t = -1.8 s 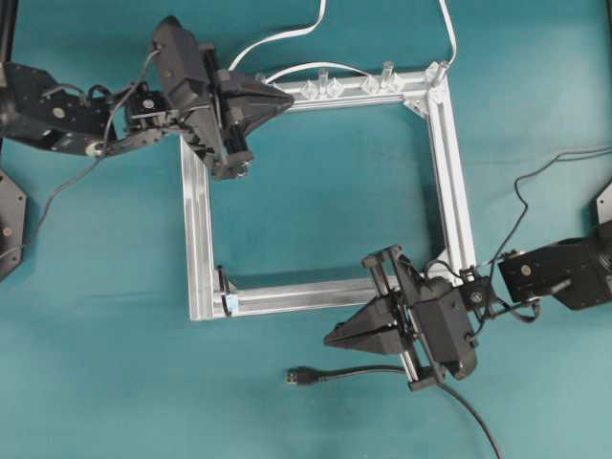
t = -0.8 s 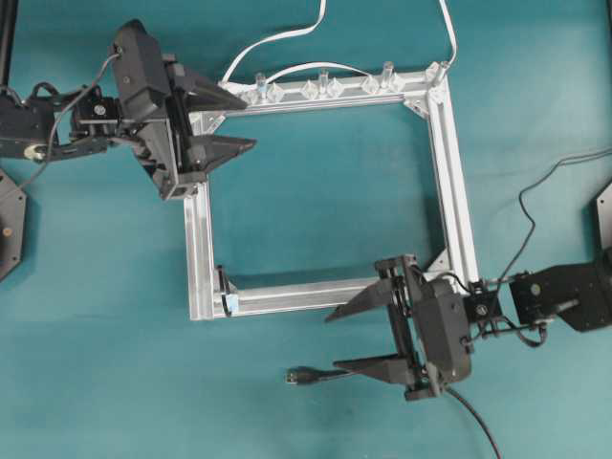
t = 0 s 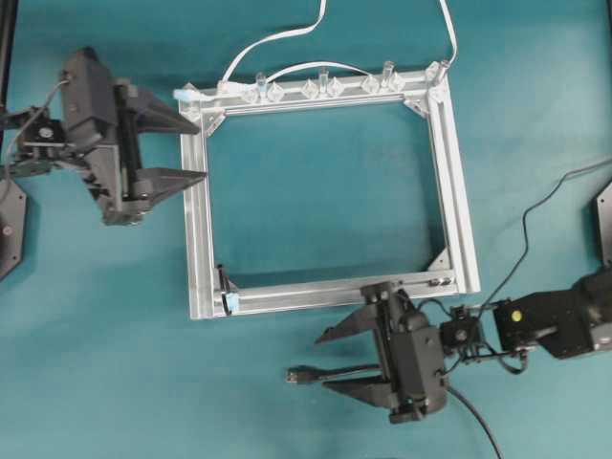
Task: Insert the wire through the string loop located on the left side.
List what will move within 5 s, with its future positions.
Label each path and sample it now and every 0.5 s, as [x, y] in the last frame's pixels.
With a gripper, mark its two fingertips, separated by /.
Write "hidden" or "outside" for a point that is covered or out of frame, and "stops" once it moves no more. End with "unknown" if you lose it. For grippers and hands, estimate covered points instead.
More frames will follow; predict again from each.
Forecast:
black USB wire: [398, 381] [398, 381] [398, 381] [398, 381] [399, 383] [400, 385] [404, 380] [409, 375] [414, 371] [416, 366] [417, 354]
robot's left gripper: [196, 124]/[207, 184] [170, 129]/[180, 190] [162, 133]/[172, 194] [163, 138]/[171, 200] [163, 141]/[171, 203] [164, 143]/[171, 204] [164, 144]/[171, 206] [165, 147]/[171, 209] [165, 149]/[171, 212] [165, 153]/[171, 215] [166, 159]/[170, 221]
robot's right gripper: [329, 395]/[319, 343] [325, 400]/[315, 350] [331, 401]/[320, 351] [333, 403]/[322, 354] [335, 395]/[329, 361] [336, 389]/[334, 380] [336, 389]/[334, 380] [339, 388]/[337, 379] [335, 378]/[333, 368] [335, 372]/[333, 363] [329, 354]/[328, 345]

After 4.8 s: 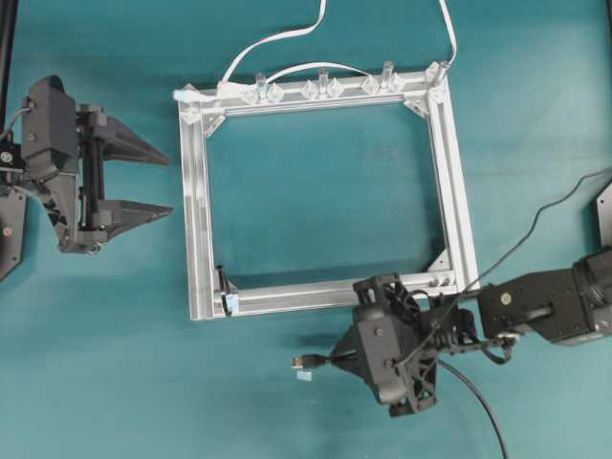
black USB wire: [417, 363] [417, 340] [413, 323] [410, 313] [408, 311] [407, 311] [406, 311] [404, 310] [399, 308] [386, 307] [373, 305]
robot's left gripper: [166, 155]/[171, 218] [167, 165]/[170, 227] [167, 167]/[169, 229] [167, 167]/[169, 230] [168, 167]/[170, 230] [167, 167]/[169, 229] [167, 167]/[169, 229] [164, 178]/[163, 241] [160, 191]/[158, 254] [158, 198]/[155, 260] [155, 200]/[152, 262]
robot's right gripper: [334, 367]/[332, 358] [323, 338]/[321, 329] [307, 314]/[305, 305] [302, 301]/[301, 292] [301, 299]/[299, 290] [300, 299]/[298, 290] [298, 299]/[297, 290] [296, 299]/[294, 289] [289, 296]/[287, 288] [269, 298]/[268, 289] [252, 296]/[251, 287]

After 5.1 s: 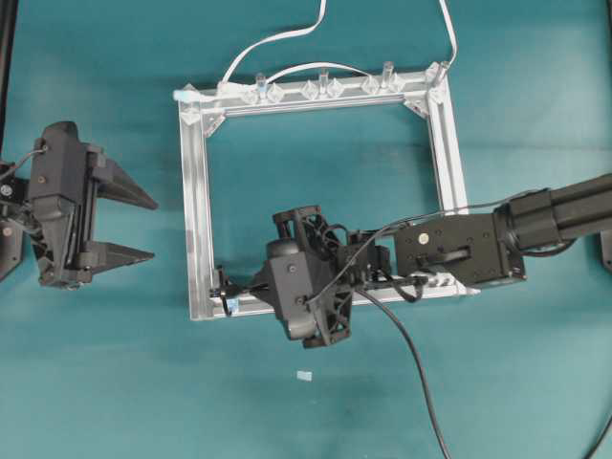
black USB wire: [370, 305] [363, 304] [359, 303] stops
robot's left gripper: [155, 201]/[151, 262] [152, 202]/[149, 263] [152, 202]/[148, 263] [153, 207]/[148, 269] [145, 241]/[133, 303] [156, 244]/[146, 307] [182, 251]/[175, 316] [213, 259]/[207, 323] [220, 264]/[217, 320] [211, 281]/[210, 300] [210, 281]/[210, 300]
robot's right gripper: [250, 296]/[248, 287] [236, 293]/[235, 284] [233, 293]/[232, 285] stops

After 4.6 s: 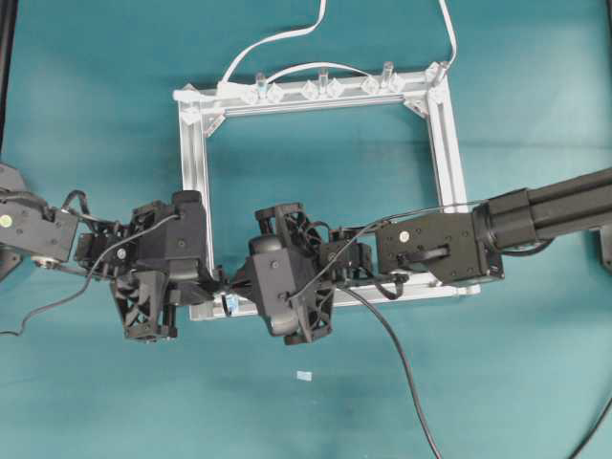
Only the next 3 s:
black USB wire: [358, 303] [358, 303] [356, 305] [350, 306] [335, 309] [326, 324] [333, 350]
robot's left gripper: [211, 281]/[210, 300] [210, 281]/[210, 300] [208, 281]/[208, 300] [202, 280]/[202, 299] [170, 275]/[169, 295] [137, 282]/[135, 302] [122, 280]/[120, 300]
robot's right gripper: [232, 293]/[231, 284] [233, 294]/[231, 285] [239, 306]/[235, 276] [248, 324]/[238, 261] stops

